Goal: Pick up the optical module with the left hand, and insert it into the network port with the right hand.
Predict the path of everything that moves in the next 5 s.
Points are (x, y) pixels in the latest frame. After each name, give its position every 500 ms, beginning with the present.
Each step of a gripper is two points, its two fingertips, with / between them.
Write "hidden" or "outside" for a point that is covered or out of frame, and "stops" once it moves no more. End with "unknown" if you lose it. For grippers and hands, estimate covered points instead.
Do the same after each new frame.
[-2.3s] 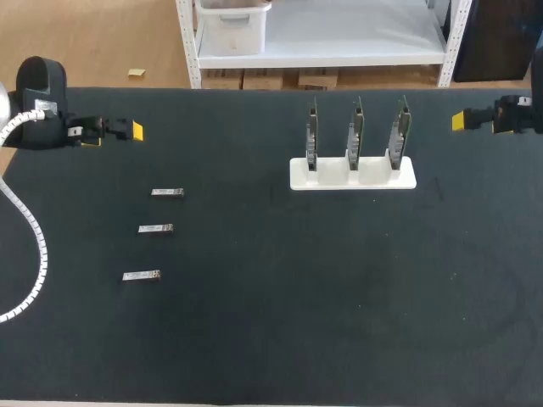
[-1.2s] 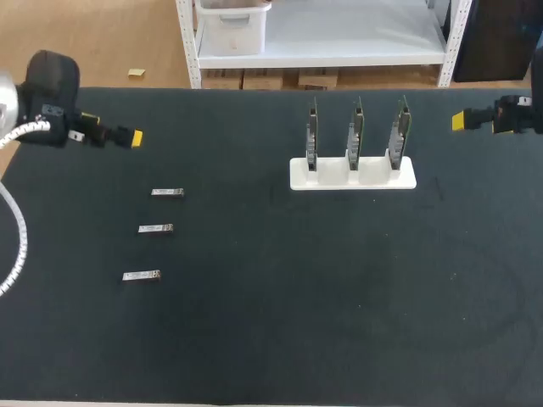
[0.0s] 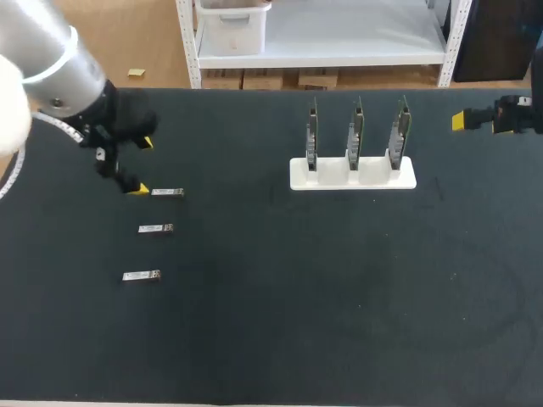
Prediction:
silver optical module: (168, 192) (168, 192) (168, 192) (168, 192) (168, 192) (167, 182) (168, 139) (174, 72) (195, 34) (237, 40) (279, 47)
robot's left gripper: (146, 150)/(142, 191) (157, 166)/(153, 203) (155, 172)/(151, 209) (158, 176)/(155, 211) (158, 184)/(156, 208) (158, 191)/(158, 196) (142, 138)/(144, 142) (133, 52)/(137, 55) (191, 49)/(195, 52) (232, 51)/(234, 54) (277, 60)/(279, 64)

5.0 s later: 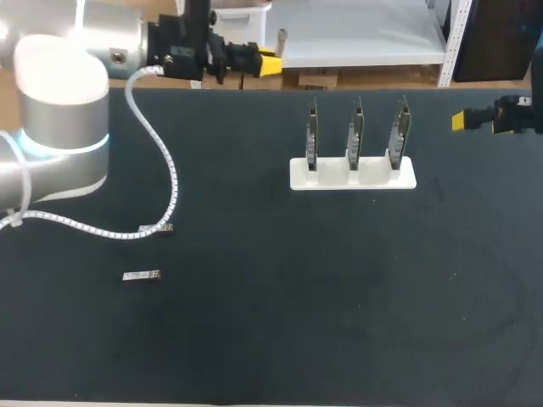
silver optical module: (279, 47) (308, 58) (313, 64) (316, 70) (317, 77) (317, 83) stops
robot's left gripper: (277, 60)/(279, 64) (306, 70)/(307, 74) (313, 77)/(313, 81) (316, 82)/(317, 85) (316, 89)/(317, 93) (317, 95)/(318, 98) stops
robot's right gripper: (457, 127)/(494, 130) (457, 127)/(494, 130) (457, 127)/(494, 130) (457, 127)/(494, 130) (457, 127)/(494, 130) (457, 127)/(494, 130) (457, 127)/(494, 130) (457, 127)/(494, 130) (446, 95)/(480, 82) (398, 90)/(419, 64) (370, 91)/(376, 62)

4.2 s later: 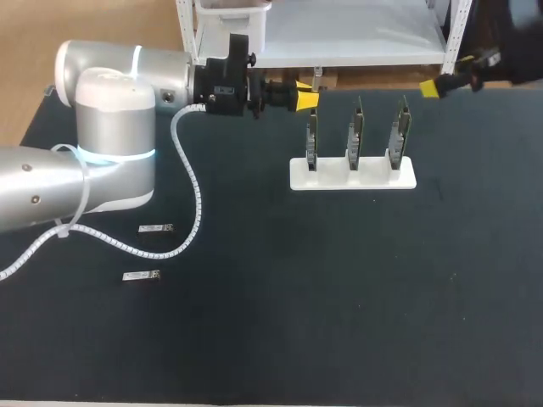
robot's right gripper: (426, 92)/(456, 72) (383, 88)/(397, 58) (360, 92)/(361, 65) (345, 90)/(337, 68) (334, 90)/(325, 67) (327, 91)/(321, 67) (320, 93)/(315, 67) (316, 91)/(310, 65) (315, 89)/(311, 67) (313, 79)/(313, 75) (313, 79)/(313, 75)

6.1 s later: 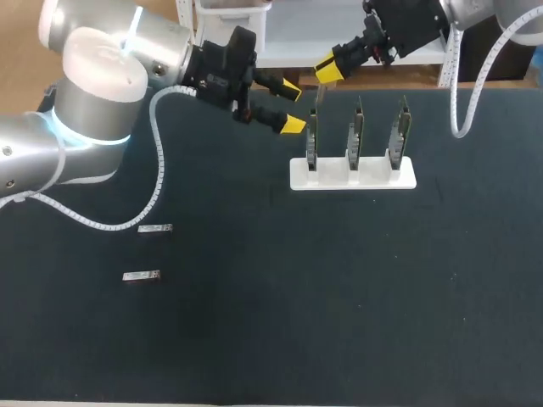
silver optical module: (322, 87) (323, 88) (323, 88) (322, 89) (322, 89) (321, 91) (317, 95) stops
robot's left gripper: (298, 97)/(301, 126) (296, 105)/(300, 135) (297, 108)/(300, 137) stops
robot's right gripper: (319, 78)/(319, 74) (320, 79)/(320, 75) (321, 79)/(320, 75) (320, 80)/(320, 76) (320, 80)/(319, 76) (319, 82)/(318, 78) (314, 86)/(314, 82) (313, 89)/(312, 85) stops

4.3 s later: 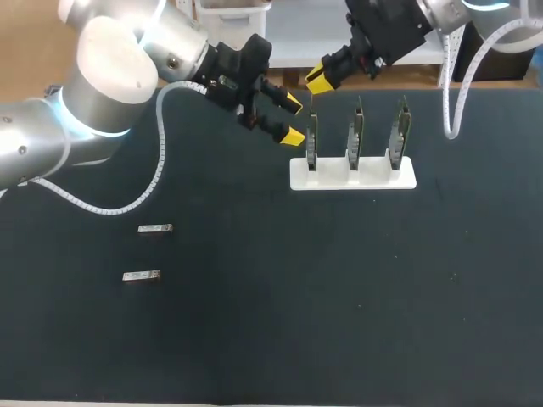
silver optical module: (314, 98) (314, 98) (314, 98) (314, 99) (314, 99) (314, 99) (314, 100) (314, 101) (314, 103) (314, 107) (313, 114)
robot's right gripper: (311, 89)/(310, 84) (311, 90)/(310, 85) (310, 89)/(309, 84) (310, 92)/(309, 86) (310, 89)/(309, 84) (310, 92)/(309, 87) (309, 92)/(308, 86) (309, 92)/(308, 87) (309, 96)/(308, 91) (309, 100)/(308, 95) (311, 105)/(306, 80)

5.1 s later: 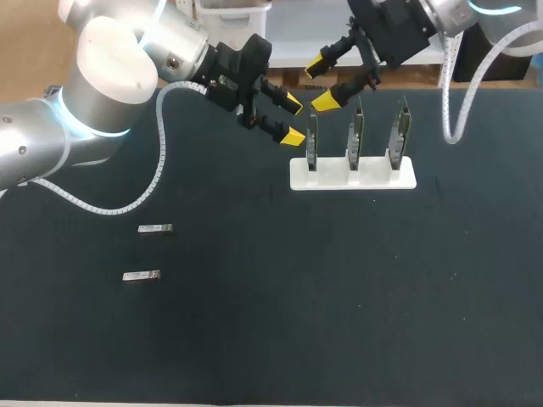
robot's right gripper: (316, 105)/(309, 76) (317, 100)/(314, 87) (312, 97)/(312, 97) (310, 101)/(310, 101) (311, 104)/(310, 103) (312, 106)/(312, 105) (310, 105)/(310, 105) (318, 80)/(318, 80) (358, 77)/(358, 77) (371, 95)/(371, 95) (374, 98)/(374, 97)

